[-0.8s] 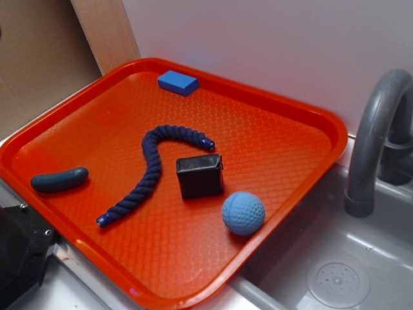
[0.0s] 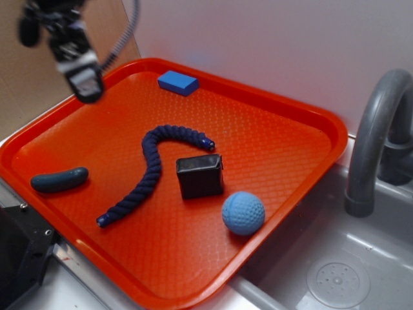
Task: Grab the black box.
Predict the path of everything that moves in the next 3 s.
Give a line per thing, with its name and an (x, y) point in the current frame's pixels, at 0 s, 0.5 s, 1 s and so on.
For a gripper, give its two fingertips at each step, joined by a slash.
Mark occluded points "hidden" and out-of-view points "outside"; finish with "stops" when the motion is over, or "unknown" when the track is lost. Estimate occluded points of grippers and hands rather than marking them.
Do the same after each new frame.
black box: (200, 176) (200, 176) (200, 176) (200, 176) (183, 162) (110, 50) hidden
robot's right gripper: (87, 65)/(95, 89) (175, 115)/(170, 149) (202, 158)/(203, 193) (215, 166)/(214, 205) (198, 160)/(199, 184) (122, 50)/(136, 61) outside

